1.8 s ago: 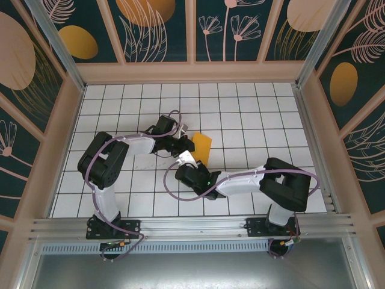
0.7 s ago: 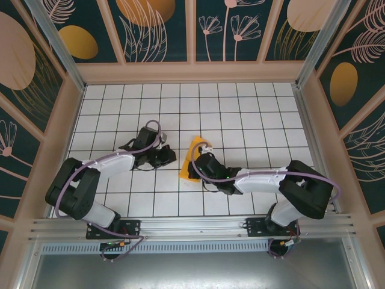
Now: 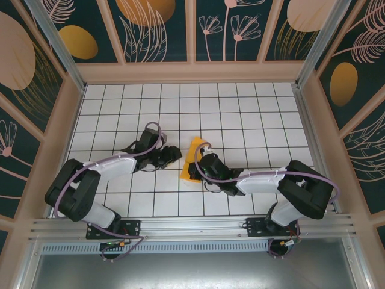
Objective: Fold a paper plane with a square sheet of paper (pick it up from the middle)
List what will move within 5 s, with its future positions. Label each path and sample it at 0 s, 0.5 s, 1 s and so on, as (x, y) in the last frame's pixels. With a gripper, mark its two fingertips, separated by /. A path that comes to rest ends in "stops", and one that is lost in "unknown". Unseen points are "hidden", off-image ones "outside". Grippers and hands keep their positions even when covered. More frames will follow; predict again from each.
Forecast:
robot's left gripper: (175, 160)/(181, 156) (181, 157)/(190, 150) (186, 156)/(194, 149) (186, 154)/(194, 147) (183, 157)/(192, 150) (186, 160)/(192, 155) (188, 160)/(192, 158) (189, 160)/(191, 158) (189, 160)/(191, 158) (187, 160)/(191, 157) (175, 154)/(179, 152)
robot's right gripper: (190, 166)/(190, 166) (186, 169)/(186, 169) (187, 168)/(187, 168) (186, 169)/(186, 169) (185, 170)/(185, 170) (183, 170)/(184, 170) (185, 169)/(193, 167) (167, 174)/(179, 170) (177, 176)/(184, 173) (184, 174)/(184, 174) (192, 169)/(193, 169)

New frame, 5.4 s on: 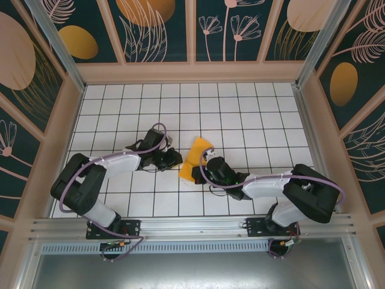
robot's left gripper: (181, 163)/(183, 162) (186, 167)/(186, 166) stops
robot's right gripper: (193, 170)/(193, 170) (193, 170)/(193, 170) (196, 168)/(196, 168) (203, 168)/(204, 168) stops

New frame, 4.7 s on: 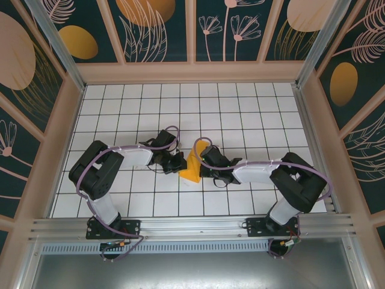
robot's left gripper: (186, 169)/(186, 169) (185, 162)/(186, 162) (195, 156)/(195, 156) (195, 160)/(195, 160) (193, 164)/(193, 164) stops
robot's right gripper: (204, 168)/(204, 168) (204, 168)/(204, 168) (204, 168)/(204, 168) (204, 167)/(204, 167) (204, 167)/(204, 167) (201, 163)/(204, 163) (195, 169)/(195, 170) (191, 171)/(192, 172) (194, 174)/(194, 174) (196, 178)/(196, 178) (196, 182)/(196, 182)

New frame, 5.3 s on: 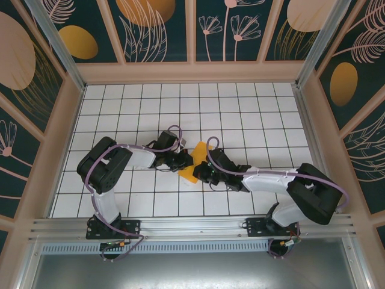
robot's left gripper: (194, 164)/(194, 164) (193, 164)/(194, 164) (193, 165)/(194, 164) (193, 165)/(194, 164) (193, 162)/(194, 162) (193, 159)/(193, 159) (189, 156)/(189, 155) (187, 148)/(188, 148) (190, 161)/(191, 160) stops
robot's right gripper: (194, 173)/(194, 173) (194, 179)/(194, 179) (197, 185)/(197, 185) (194, 174)/(194, 174) (194, 176)/(194, 176) (194, 177)/(194, 177) (194, 177)/(194, 177) (194, 177)/(194, 177) (193, 177)/(193, 177) (194, 177)/(194, 177) (188, 169)/(188, 169)

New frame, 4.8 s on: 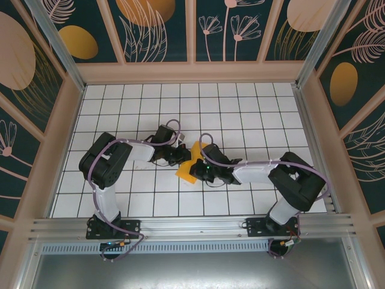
robot's left gripper: (192, 159)/(192, 159) (192, 159)/(192, 159) (192, 159)/(192, 159) (190, 159)/(190, 159) (186, 159)/(188, 158) (187, 161)/(189, 161) (184, 160)/(185, 159) (179, 148)/(181, 148) (186, 157)/(188, 156) (185, 160)/(187, 160) (185, 161)/(186, 161)
robot's right gripper: (191, 172)/(191, 172) (189, 171)/(189, 171) (193, 185)/(193, 185) (190, 170)/(190, 170) (191, 175)/(192, 175) (191, 175)/(191, 175) (191, 175)/(191, 176) (191, 175)/(191, 175) (199, 168)/(205, 172) (197, 169)/(203, 174) (194, 168)/(199, 172)

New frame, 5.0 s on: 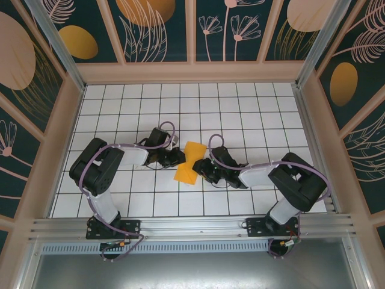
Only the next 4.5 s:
orange folded paper sheet: (190, 163) (190, 162) (192, 155) (226, 128) (216, 149) (211, 152) (205, 155) (200, 158) stops
robot's left gripper: (185, 161)/(186, 161) (185, 161)/(186, 161) (180, 145)/(182, 144) (153, 136)/(159, 133) (121, 140)/(130, 133) (123, 142)/(133, 136) (161, 140)/(170, 137) (187, 139)/(193, 137) (193, 143)/(198, 142) (192, 147)/(197, 146)
robot's right gripper: (194, 168)/(199, 172) (193, 169)/(196, 171) (193, 163)/(194, 163) (219, 139)/(220, 139) (211, 157)/(212, 156) (190, 156)/(197, 157) (200, 166)/(202, 167) (198, 162)/(201, 164) (212, 162)/(218, 167) (207, 163)/(212, 167)

